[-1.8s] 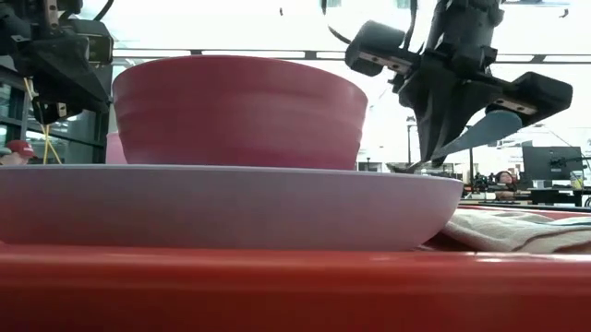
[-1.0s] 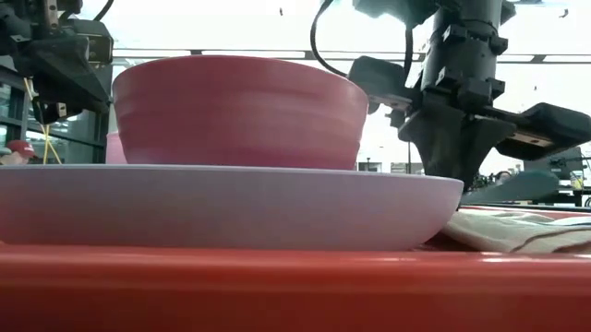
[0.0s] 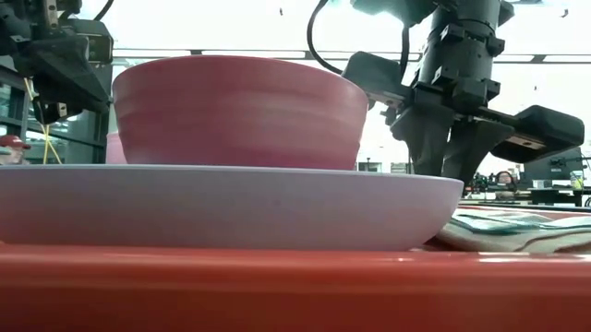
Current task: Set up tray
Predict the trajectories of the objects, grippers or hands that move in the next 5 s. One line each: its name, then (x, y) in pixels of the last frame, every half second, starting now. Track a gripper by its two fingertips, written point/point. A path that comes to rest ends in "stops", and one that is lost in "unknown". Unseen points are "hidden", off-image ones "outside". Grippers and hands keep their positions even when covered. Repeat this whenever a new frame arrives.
robot's left gripper: (105, 111)/(106, 99) (105, 111)/(106, 99) (104, 113)/(104, 101) (104, 113)/(104, 102) (104, 113)/(104, 102) (118, 102)/(115, 92) (122, 76)/(117, 64) (117, 77)/(110, 65) (123, 82)/(116, 69) stops
robot's right gripper: (424, 206)/(433, 208) (421, 198)/(436, 202) (422, 151)/(427, 153) (455, 139)/(456, 139) (470, 160)/(474, 160) (464, 169)/(483, 169) (464, 169)/(486, 169) (472, 192)/(497, 192) (469, 223)/(494, 226) (479, 226)/(495, 227) (497, 227)/(498, 226)

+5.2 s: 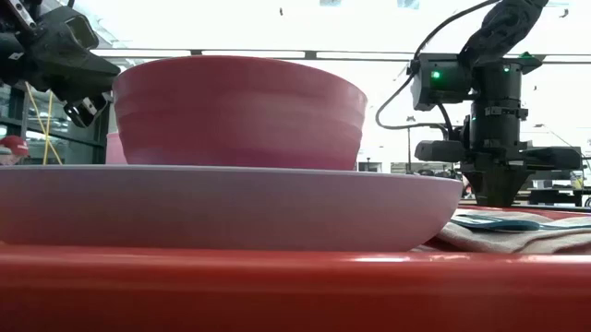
cream plastic knife: hidden (511, 198) (468, 128) (496, 109) (520, 101) (525, 136) (531, 171) (535, 202) (534, 214) (534, 219) (534, 219)
robot's left gripper: (123, 85)/(116, 72) (123, 86)/(116, 74) (121, 94)/(114, 82) stops
robot's right gripper: (497, 227)/(500, 227) (498, 202)/(498, 202) (454, 139)/(454, 139) (487, 120)/(488, 120) (487, 119)/(489, 120) (509, 145)/(510, 145) (520, 186)/(523, 186) (523, 209)/(527, 209) (504, 209)/(524, 209) (488, 189)/(509, 191) (457, 127)/(472, 132)

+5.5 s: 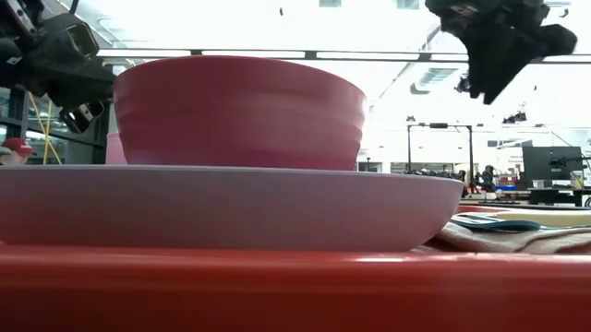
robot's left gripper: (121, 93)/(114, 81) (110, 88)/(101, 74) (104, 51)/(90, 37) (103, 42)/(87, 27) (105, 34)/(88, 21) (104, 40)/(87, 27) (104, 40)/(87, 27) (102, 56)/(85, 46) (95, 44)/(76, 33) (110, 61)/(94, 50) (111, 62)/(95, 51)
robot's right gripper: (476, 102)/(485, 104) (454, 68)/(460, 71) (455, 86)/(458, 93) (470, 102)/(473, 110) (480, 81)/(480, 89) (477, 72)/(476, 82) (474, 81)/(469, 92) (484, 80)/(477, 90) stops

